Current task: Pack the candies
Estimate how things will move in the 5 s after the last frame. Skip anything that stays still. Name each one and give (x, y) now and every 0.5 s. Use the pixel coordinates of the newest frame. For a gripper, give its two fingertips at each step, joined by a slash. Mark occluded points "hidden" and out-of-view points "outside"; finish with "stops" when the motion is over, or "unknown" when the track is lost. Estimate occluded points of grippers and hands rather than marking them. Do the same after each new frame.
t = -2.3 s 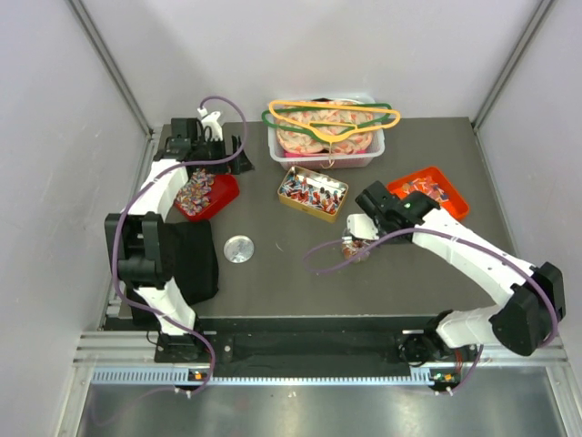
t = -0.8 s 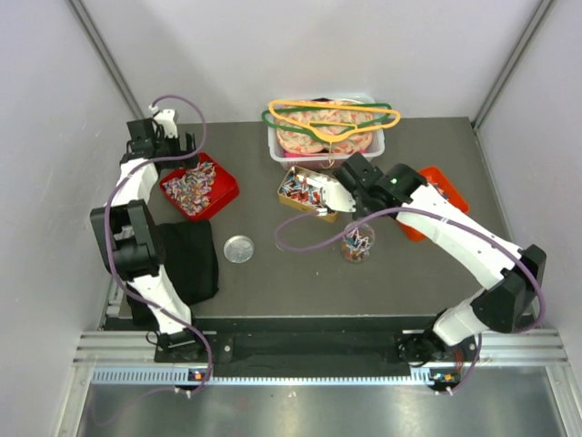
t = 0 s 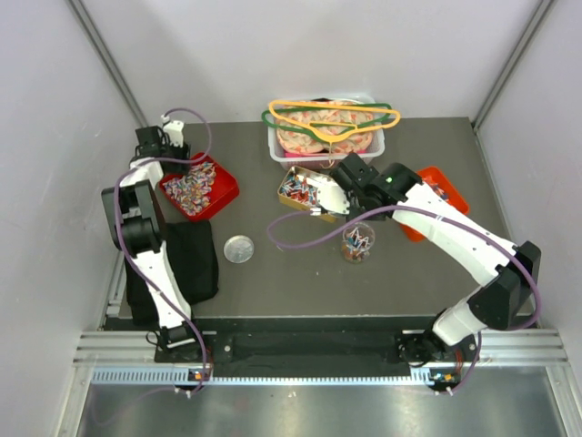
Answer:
red candy tray: (199, 187) (206, 186) (223, 186) (236, 188) (244, 199) (254, 214) (258, 220) (257, 220) (259, 220) stops
robot's left gripper: (176, 165)/(189, 167) (181, 168)/(183, 169) (198, 176)/(199, 176) (211, 173)/(211, 173) (235, 190)/(236, 190) (240, 203)/(240, 203) (237, 202)/(237, 202) (236, 204)/(237, 204) (234, 203)/(234, 203) (238, 202)/(238, 202) (243, 206)/(243, 206)
robot's right gripper: (379, 207)/(379, 206) (369, 204)/(369, 202) (338, 193)/(338, 192) (330, 189)/(330, 187) (323, 193)/(323, 191) (315, 209)/(315, 208) (310, 213)/(310, 212) (307, 205)/(306, 204) (300, 207)/(300, 206) (302, 205)/(302, 204) (310, 201)/(310, 199)

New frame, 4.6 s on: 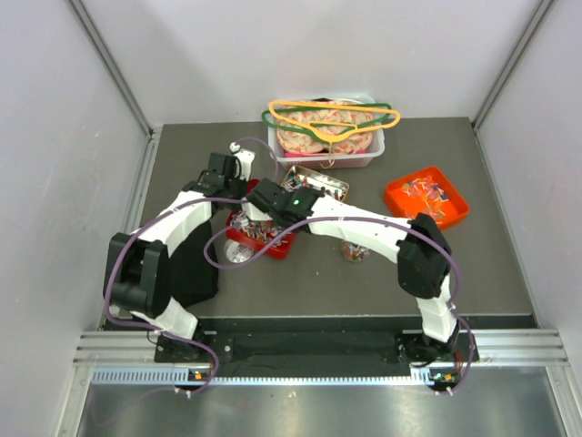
robot's left gripper: (240, 202)/(241, 202) (244, 209)/(244, 209) (239, 200)/(252, 204) (244, 176)/(256, 180) (264, 185)/(271, 188) (267, 186)/(273, 190) (268, 190)/(276, 193) (270, 192)/(277, 194) (266, 190)/(276, 192) (240, 184)/(250, 187) (242, 200)/(250, 204)
robot's right gripper: (304, 197)/(304, 196) (312, 203)/(312, 202) (314, 206)/(313, 205) (319, 199)/(319, 197) (323, 197)/(324, 196) (321, 194)/(321, 193) (313, 200)/(313, 198) (311, 200)/(312, 199) (312, 200)/(313, 199) (315, 202)/(315, 201) (316, 205)/(316, 204)

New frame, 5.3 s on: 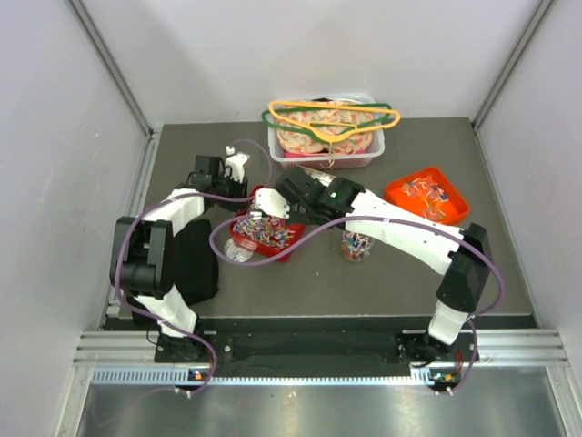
red candy tray: (268, 223) (267, 225) (268, 229) (270, 229) (270, 230) (267, 231) (267, 231) (270, 229) (274, 231) (277, 234) (279, 236)
robot's left gripper: (244, 203)/(248, 205) (247, 205)/(248, 205) (249, 205)/(250, 205) (252, 206)/(252, 206) (251, 207)/(252, 207) (250, 208)/(250, 208) (251, 208)/(252, 208) (253, 204)/(254, 204) (255, 203)/(256, 203) (261, 206)/(262, 206) (264, 206)/(264, 206)
robot's right gripper: (312, 208)/(312, 207) (307, 212)/(307, 211) (304, 214)/(304, 213) (297, 215)/(297, 214) (289, 219)/(289, 218) (285, 230)/(284, 229) (285, 229)/(284, 228) (282, 227)/(282, 226) (282, 229)/(282, 228) (293, 230)/(293, 229) (293, 233)/(293, 232)

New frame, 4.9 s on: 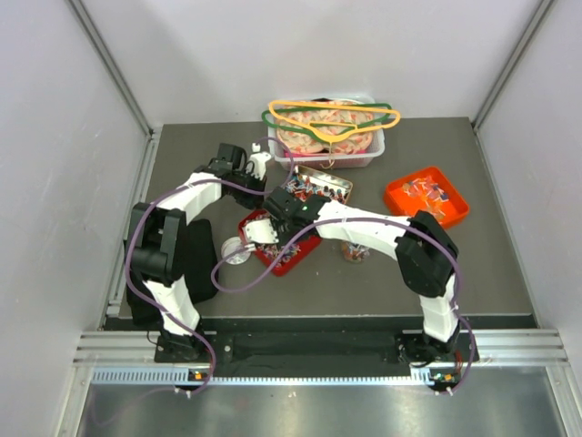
red candy tray: (280, 236) (275, 236) (282, 220) (278, 218) (276, 219) (279, 220) stops
robot's left gripper: (264, 206)/(264, 206) (262, 205)/(263, 205) (263, 193)/(264, 193) (260, 191)/(260, 192) (259, 192)/(260, 192) (260, 193)/(260, 193) (264, 195)/(264, 195) stops
robot's right gripper: (294, 233)/(294, 232) (289, 229)/(289, 228) (289, 220)/(289, 219) (284, 220)/(284, 219) (280, 218)/(281, 217) (281, 219)/(282, 218) (288, 222)/(288, 221) (293, 222)/(293, 221) stops

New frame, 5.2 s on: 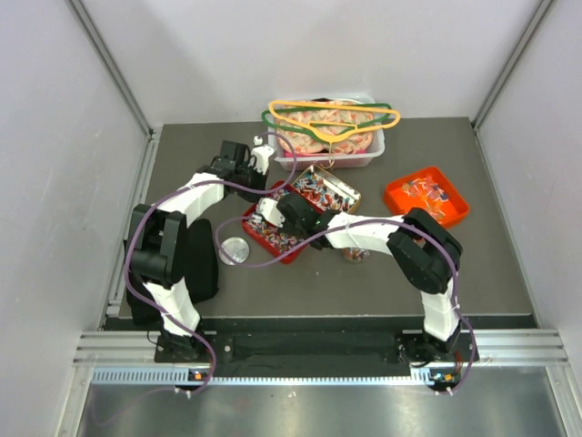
small metal scoop: (268, 226) (268, 224) (267, 223) (267, 223) (266, 221) (266, 219) (267, 217) (275, 214) (286, 202) (309, 191) (343, 214)
robot's left gripper: (264, 197)/(265, 197) (265, 196)/(266, 197) (266, 197)/(266, 197) (266, 197)/(266, 198) (265, 197)/(266, 197) (265, 199)/(265, 199) (263, 189)/(269, 192) (259, 178)/(275, 185) (254, 174)/(273, 180) (246, 165)/(269, 170) (249, 166)/(270, 171)
robot's right gripper: (299, 221)/(299, 220) (299, 222)/(300, 221) (298, 220)/(298, 219) (297, 220)/(297, 219) (297, 220)/(297, 219) (296, 216)/(297, 215) (296, 212)/(296, 211) (304, 220)/(305, 218) (316, 207)/(316, 206) (339, 203)/(339, 202) (366, 209)/(367, 208)

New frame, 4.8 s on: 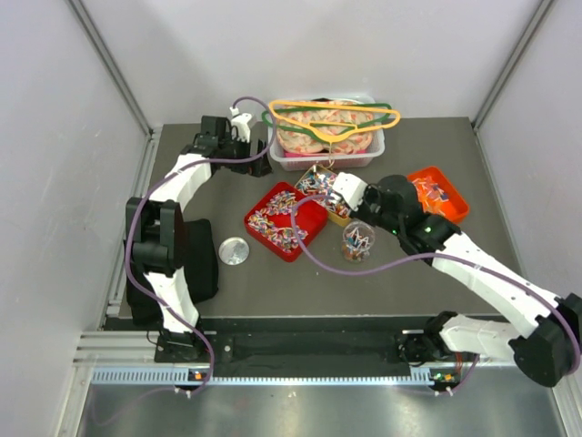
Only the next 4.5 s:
small metal scoop: (335, 203) (357, 231) stops
robot's left gripper: (250, 166)/(272, 171) (246, 167)/(268, 172) (241, 165)/(263, 171) (240, 165)/(262, 171) stops
robot's right gripper: (357, 199)/(358, 198) (380, 220)/(381, 218) (393, 239)/(394, 238) (399, 251)/(400, 249) (401, 244)/(401, 243) (400, 242)/(400, 241) (396, 241)/(396, 240) (398, 236)/(398, 235) stops

